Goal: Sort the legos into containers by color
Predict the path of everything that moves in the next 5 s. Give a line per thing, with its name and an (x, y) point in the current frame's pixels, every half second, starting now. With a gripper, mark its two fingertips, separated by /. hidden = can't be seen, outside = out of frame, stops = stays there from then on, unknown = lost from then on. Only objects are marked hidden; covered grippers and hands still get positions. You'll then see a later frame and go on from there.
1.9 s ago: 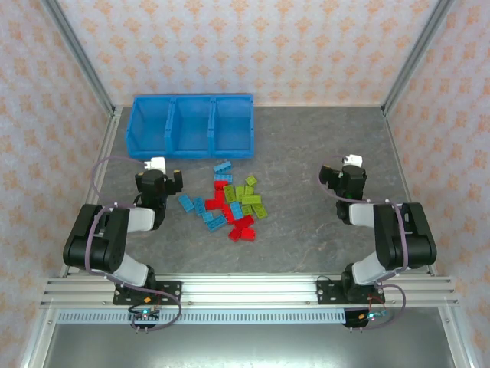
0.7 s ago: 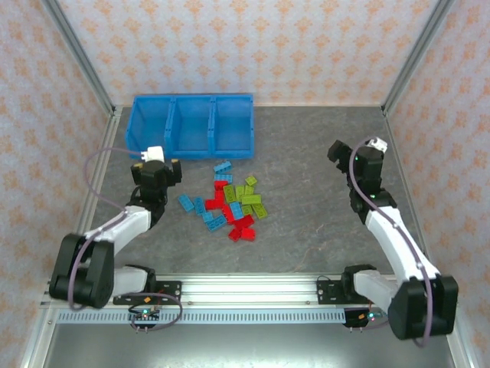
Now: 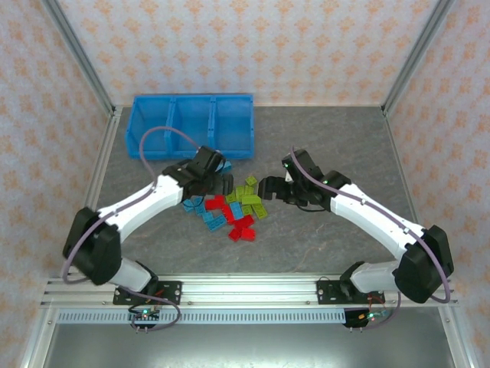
blue lego brick: (223, 167) hidden hidden hidden hidden hidden (152, 144) hidden (151, 146) stops
small green lego brick: (251, 180) (251, 180) (251, 180) (251, 180) (251, 180) (251, 180) (251, 180) (251, 180) hidden hidden (230, 142)
robot's left gripper: (204, 182)/(227, 183) (211, 167)/(235, 165) (212, 171)/(233, 168) (215, 169)/(230, 167) (200, 151)/(217, 147) (135, 120)/(149, 111) (138, 124)/(158, 110) (177, 153)/(203, 156) (170, 181)/(197, 187) (163, 180)/(191, 187) (158, 180)/(187, 186)
robot's right gripper: (262, 191)/(286, 195) (268, 193)/(292, 198) (270, 193)/(294, 199) (270, 194)/(294, 199) (270, 193)/(294, 200) (272, 192)/(296, 198) (271, 192)/(296, 198) (250, 180)/(270, 183) (250, 181)/(259, 181) (251, 152)/(257, 152) (222, 127)/(233, 126)

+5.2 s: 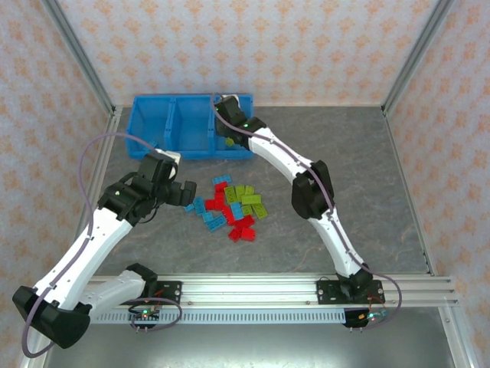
red lego brick: (221, 186) (221, 186) hidden hidden hidden hidden (196, 127) (203, 130) stops
robot's left gripper: (158, 180)/(189, 187) (190, 181)/(217, 185) (208, 186)/(229, 187) (214, 185)/(227, 184) (214, 185)/(224, 184) (194, 140)/(204, 138) (182, 109)/(199, 104) (185, 146)/(208, 147) (150, 184)/(183, 188) (146, 187)/(179, 191) (143, 187)/(176, 191)
robot's right gripper: (221, 124)/(233, 122) (248, 153)/(264, 152) (270, 190)/(286, 191) (270, 191)/(286, 192) (270, 191)/(286, 192) (270, 190)/(286, 192) (275, 190)/(291, 192) (257, 200)/(280, 202) (239, 200)/(263, 199) (248, 197)/(264, 196) (234, 140)/(251, 138)

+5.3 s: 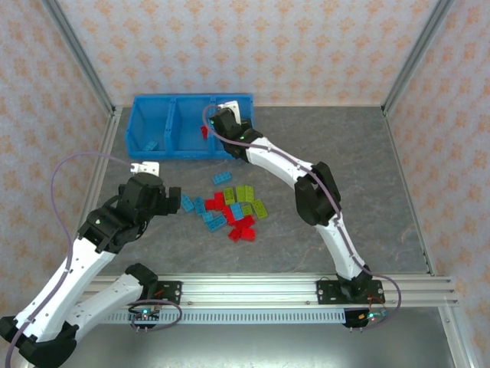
blue lego brick: (186, 203) hidden (186, 203) (186, 205) hidden hidden hidden hidden hidden (162, 125) (162, 125)
robot's left gripper: (138, 187)/(172, 189) (143, 207)/(172, 196) (173, 206)/(190, 197) (177, 208)/(188, 202) (165, 174)/(171, 169) (144, 122)/(148, 117) (144, 132)/(154, 119) (175, 154)/(192, 152) (176, 169)/(195, 171) (174, 171)/(194, 172) (172, 174)/(192, 176)
robot's right gripper: (227, 127)/(243, 123) (227, 127)/(251, 120) (247, 174)/(272, 169) (245, 179)/(269, 175) (245, 178)/(269, 176) (249, 178)/(274, 175) (249, 181)/(274, 180) (246, 199)/(266, 199) (247, 196)/(256, 197) (252, 179)/(260, 179) (231, 131)/(240, 130)

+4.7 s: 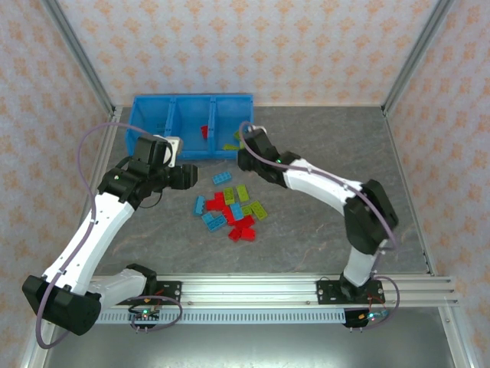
blue lego brick: (199, 205) (199, 205) (199, 205) (199, 205) (199, 205) hidden hidden (155, 124) hidden (158, 133) (158, 133)
robot's left gripper: (174, 171)/(193, 172) (171, 174)/(191, 176) (177, 176)/(197, 176) (206, 195)/(220, 196) (192, 204)/(204, 204) (193, 204)/(199, 204) (157, 125)/(162, 123) (146, 117)/(154, 112) (162, 131)/(174, 125) (178, 180)/(200, 183) (169, 183)/(197, 186)
robot's right gripper: (243, 156)/(251, 156) (226, 131)/(241, 129) (244, 147)/(264, 145) (262, 181)/(281, 181) (257, 180)/(277, 180) (256, 181)/(275, 181) (253, 181)/(273, 180) (261, 179)/(282, 178) (253, 195)/(274, 192) (239, 236)/(260, 230) (242, 233)/(253, 229)

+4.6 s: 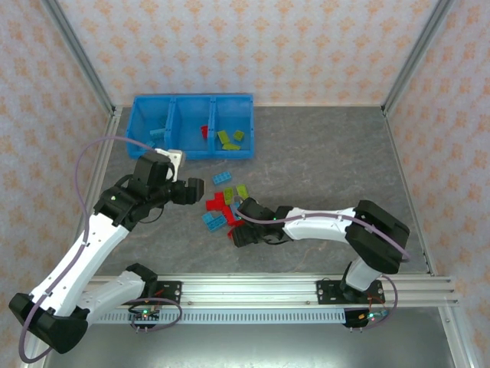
red lego brick: hidden hidden (234, 181) (218, 163) (202, 145) (197, 138) stops
blue lego brick: (217, 223) (217, 223) (217, 223) (217, 223) (217, 223) hidden hidden (217, 223) (216, 226) (215, 231) (213, 235)
robot's left gripper: (174, 181)/(199, 184) (166, 184)/(196, 188) (154, 184)/(186, 188) (147, 186)/(179, 190) (145, 187)/(177, 189) (184, 201)/(206, 202) (209, 216)/(221, 222) (217, 215)/(228, 222) (217, 218)/(227, 226) (215, 223)/(227, 231) (209, 230)/(223, 237)
robot's right gripper: (239, 237)/(257, 231) (244, 232)/(255, 228) (232, 181)/(243, 178) (197, 125)/(206, 122) (187, 130)/(203, 124) (238, 165)/(258, 157) (246, 194)/(265, 189) (245, 193)/(265, 189) (247, 194)/(267, 191) (245, 199)/(264, 195) (242, 206)/(261, 201)

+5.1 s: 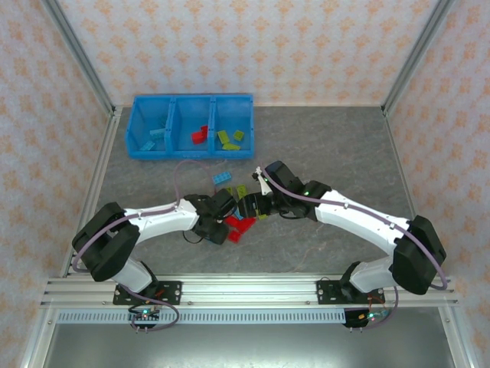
long green lego brick: (224, 137) (224, 137) (224, 137) (224, 137) (224, 137) (224, 137) (224, 137) (224, 137) (225, 136) (233, 130) (237, 127)
blue lego brick: (213, 236) hidden hidden hidden hidden (146, 124) stops
long green lego brick: (227, 195) (227, 195) (227, 195) (227, 195) (227, 195) (227, 196) (227, 198) hidden hidden (239, 142) (239, 142)
robot's left gripper: (210, 232)/(220, 237) (215, 214)/(222, 216) (153, 130)/(161, 127) (138, 116)/(150, 107) (182, 135)/(197, 132) (174, 173)/(192, 177) (166, 177)/(184, 181) (162, 176)/(181, 181) (157, 178)/(175, 181) (156, 179)/(174, 182) (193, 197)/(204, 196)
robot's right gripper: (242, 207)/(261, 203) (240, 196)/(260, 192) (248, 181)/(270, 180) (255, 181)/(278, 180) (248, 191)/(270, 189) (224, 190)/(239, 190) (223, 199)/(234, 199) (231, 186)/(237, 185) (230, 126)/(235, 126) (225, 121)/(238, 120) (258, 163)/(275, 162)

